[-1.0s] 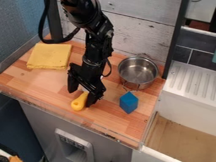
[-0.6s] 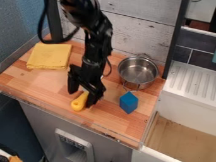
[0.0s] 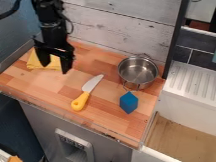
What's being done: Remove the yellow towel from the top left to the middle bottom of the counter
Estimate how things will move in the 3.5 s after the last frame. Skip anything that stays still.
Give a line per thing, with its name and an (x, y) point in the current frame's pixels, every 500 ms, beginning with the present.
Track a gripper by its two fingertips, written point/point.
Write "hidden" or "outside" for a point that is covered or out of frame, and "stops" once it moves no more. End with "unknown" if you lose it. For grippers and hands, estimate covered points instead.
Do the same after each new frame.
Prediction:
yellow folded towel: (50, 56) (50, 56) (50, 56) (49, 57) (47, 60) (47, 70) (50, 81) (52, 90)
black robot gripper: (45, 66)/(64, 73) (39, 61)/(59, 65) (38, 56)/(57, 60) (40, 56)/(58, 59) (39, 61)/(57, 63) (38, 71)/(57, 74) (40, 82)/(59, 86) (42, 90)/(61, 96)

